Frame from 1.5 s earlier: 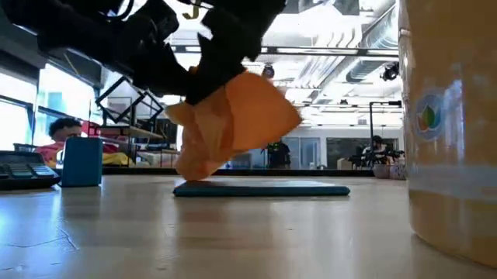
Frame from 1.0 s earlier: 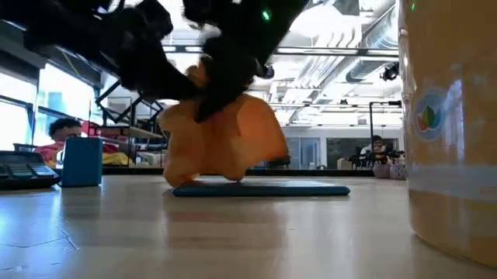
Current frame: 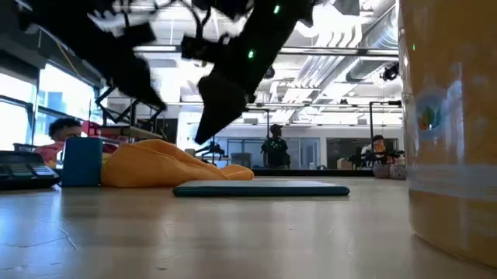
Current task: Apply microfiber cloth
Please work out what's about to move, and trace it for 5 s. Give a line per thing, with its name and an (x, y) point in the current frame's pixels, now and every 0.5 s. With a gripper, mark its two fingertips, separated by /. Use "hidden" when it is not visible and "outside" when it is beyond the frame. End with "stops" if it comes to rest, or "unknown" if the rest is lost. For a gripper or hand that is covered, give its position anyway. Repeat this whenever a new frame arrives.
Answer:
orange microfiber cloth: (169, 166) (193, 151) (217, 136) (253, 113) (232, 143) (226, 161) (215, 156) (208, 156) (232, 168) (231, 166) (223, 160)
smartphone in teal case: (261, 188) (261, 188) (261, 188) (253, 189) (235, 190) (229, 191) (242, 189) (246, 188) (235, 187) stops
left gripper: (167, 106)/(162, 109) (171, 87)/(152, 94) (176, 69)/(143, 80) (175, 75)/(143, 92) (175, 140)/(160, 147) (180, 179)/(176, 181) (185, 179)/(181, 180) stops
right gripper: (195, 141)/(200, 144) (215, 119)/(220, 122) (235, 98)/(241, 101) (262, 79)/(268, 82) (234, 132)/(240, 135) (223, 164)/(229, 168) (216, 150)/(222, 153) (217, 142)/(223, 146) (250, 163)/(257, 166) (246, 162)/(252, 165) (233, 157)/(238, 159)

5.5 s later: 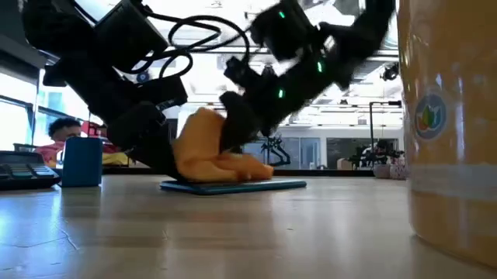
orange microfiber cloth: (215, 154) (301, 160) (345, 159) (335, 162) (322, 166) (320, 165) (318, 165) (320, 166) (311, 168) (260, 162) (242, 164)
smartphone in teal case: (233, 186) (233, 186) (229, 186) (226, 185) (226, 176) (226, 160) (230, 155) (245, 184) stops
left gripper: (189, 179)/(185, 181) (190, 178)/(185, 181) (197, 145)/(192, 149) (203, 144)/(198, 148) (208, 164)/(202, 167) (214, 175)/(209, 177) (212, 178)/(208, 180) (191, 159)/(187, 162) (205, 167)/(201, 170) (210, 180)/(206, 183) (217, 181)/(212, 183)
right gripper: (219, 151)/(224, 153) (309, 157)/(314, 159) (350, 136)/(358, 141) (291, 128)/(302, 142) (245, 127)/(255, 146) (237, 119)/(243, 137) (235, 114)/(240, 132) (268, 133)/(278, 146) (310, 160)/(325, 166) (262, 153)/(271, 156) (244, 153)/(251, 157)

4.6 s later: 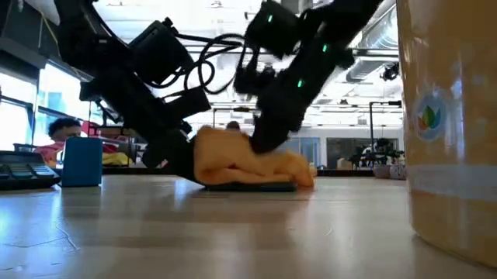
orange microfiber cloth: (250, 161) (239, 164) (229, 168) (271, 167) (248, 167) (276, 167) (327, 169) (306, 168) (265, 166) (296, 170) (253, 163)
smartphone in teal case: (249, 184) (245, 186) (240, 188) (269, 185) (276, 184) (276, 184) (276, 184) (276, 184) (276, 184) (276, 184) (202, 183)
left gripper: (211, 183)/(207, 185) (219, 181)/(214, 183) (226, 179)/(221, 180) (233, 179)/(228, 181) (233, 178)/(228, 180) (232, 177)/(228, 179) (232, 175)/(227, 179) (231, 175)/(227, 179) (231, 176)/(227, 179) (231, 175)/(226, 179) (199, 119)/(195, 124)
right gripper: (252, 151)/(260, 154) (242, 154)/(249, 157) (232, 156)/(238, 161) (270, 163)/(277, 167) (251, 161)/(257, 165) (278, 160)/(285, 164) (321, 163)/(328, 167) (300, 163)/(307, 167) (264, 163)/(271, 167) (276, 168)/(283, 172) (246, 155)/(252, 159)

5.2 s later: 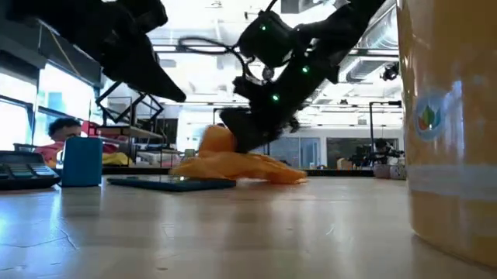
orange microfiber cloth: (235, 160) (230, 142) (247, 121) (212, 163) (208, 165) (210, 164) (223, 159) (239, 153) (249, 149) (235, 155) (220, 161)
smartphone in teal case: (172, 183) (180, 183) (209, 184) (209, 184) (209, 184) (209, 184) (220, 184) (233, 184) (244, 184) stops
left gripper: (186, 97)/(182, 102) (202, 174)/(196, 178) (251, 167)/(246, 172) (244, 189)/(237, 193) (246, 190)/(240, 194) (246, 191)/(239, 195) (233, 183)/(227, 186) (219, 172)/(213, 176) (208, 166)/(203, 169) (217, 172)/(211, 176) (227, 179)/(219, 182)
right gripper: (234, 150)/(240, 153) (228, 120)/(234, 124) (240, 94)/(245, 98) (207, 146)/(213, 150) (202, 152)/(208, 155) (207, 155)/(213, 158) (221, 147)/(227, 151) (236, 138)/(243, 142) (245, 132)/(251, 136) (225, 139)/(231, 144) (206, 147)/(212, 153)

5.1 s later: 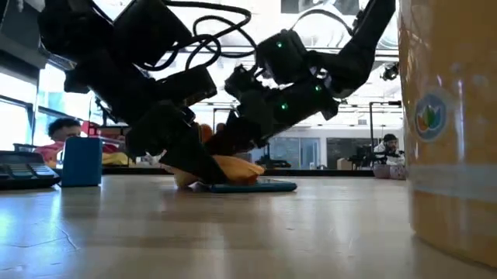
orange microfiber cloth: (217, 162) (212, 164) (207, 167) (227, 164) (221, 164) (257, 164) (292, 165) (317, 163) (327, 157) (338, 151) (352, 128)
smartphone in teal case: (246, 184) (248, 184) (251, 184) (256, 185) (253, 185) (255, 185) (257, 185) (257, 184) (252, 184) (247, 183) (244, 183)
left gripper: (228, 181)/(221, 184) (229, 180)/(221, 184) (229, 180)/(221, 184) (229, 180)/(222, 184) (230, 180)/(223, 184) (230, 179)/(224, 183) (231, 178)/(225, 182) (230, 175)/(225, 180) (228, 170)/(222, 175) (225, 165)/(219, 169) (213, 133)/(200, 140)
right gripper: (202, 149)/(208, 154) (205, 155)/(211, 160) (207, 162)/(214, 166) (219, 163)/(225, 167) (224, 166)/(231, 169) (260, 166)/(267, 170) (297, 165)/(302, 170) (321, 160)/(327, 166) (328, 149)/(334, 154) (335, 137)/(341, 141) (354, 104)/(360, 108)

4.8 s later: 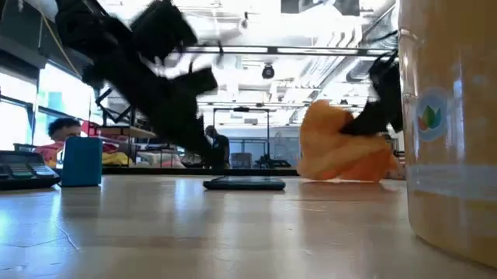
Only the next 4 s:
orange microfiber cloth: (344, 147) (364, 99) (384, 70) (408, 114) (431, 159) (425, 160) (419, 161) stops
left gripper: (224, 162)/(217, 166) (198, 90)/(173, 102) (175, 37)/(135, 56) (161, 60)/(121, 84) (147, 82)/(106, 112) (144, 63)/(109, 97) (140, 51)/(110, 88) (129, 67)/(103, 100) (126, 67)/(100, 100)
right gripper: (339, 130)/(346, 134) (376, 64)/(382, 68) (406, 12)/(412, 16) outside outside outside outside outside outside

